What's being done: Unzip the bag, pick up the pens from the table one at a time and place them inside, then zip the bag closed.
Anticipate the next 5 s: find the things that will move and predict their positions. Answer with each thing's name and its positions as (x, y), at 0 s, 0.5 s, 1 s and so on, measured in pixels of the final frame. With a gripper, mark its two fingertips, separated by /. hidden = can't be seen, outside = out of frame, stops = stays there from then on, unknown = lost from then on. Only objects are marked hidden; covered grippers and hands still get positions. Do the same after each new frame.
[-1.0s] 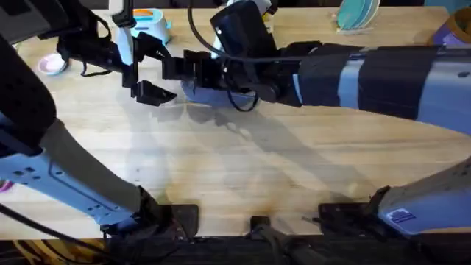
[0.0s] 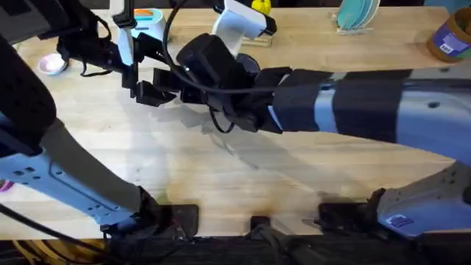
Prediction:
robot's left gripper: (175, 64)/(177, 92) (175, 64)/(177, 92) (175, 64)/(177, 92) (175, 64)/(177, 92) (175, 64)/(178, 92) (186, 61)/(187, 91) (193, 61)/(195, 90) (193, 64)/(195, 86) (198, 69)/(199, 88) (201, 74)/(201, 75) (201, 74)/(201, 74)
robot's right gripper: (170, 76)/(206, 83) (176, 72)/(202, 79) (188, 75)/(198, 78) (193, 78)/(193, 78) (193, 77)/(193, 77) (192, 71)/(192, 71) (193, 64)/(194, 64) (192, 62)/(192, 62) (192, 60)/(192, 60) (192, 60)/(192, 60) (216, 59)/(216, 59)

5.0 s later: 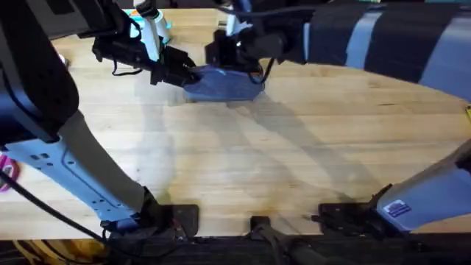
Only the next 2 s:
robot's right gripper: (216, 59)/(216, 59) (269, 53)/(269, 53) (303, 64)/(303, 64) (304, 61)/(305, 62) (313, 7)/(350, 12)

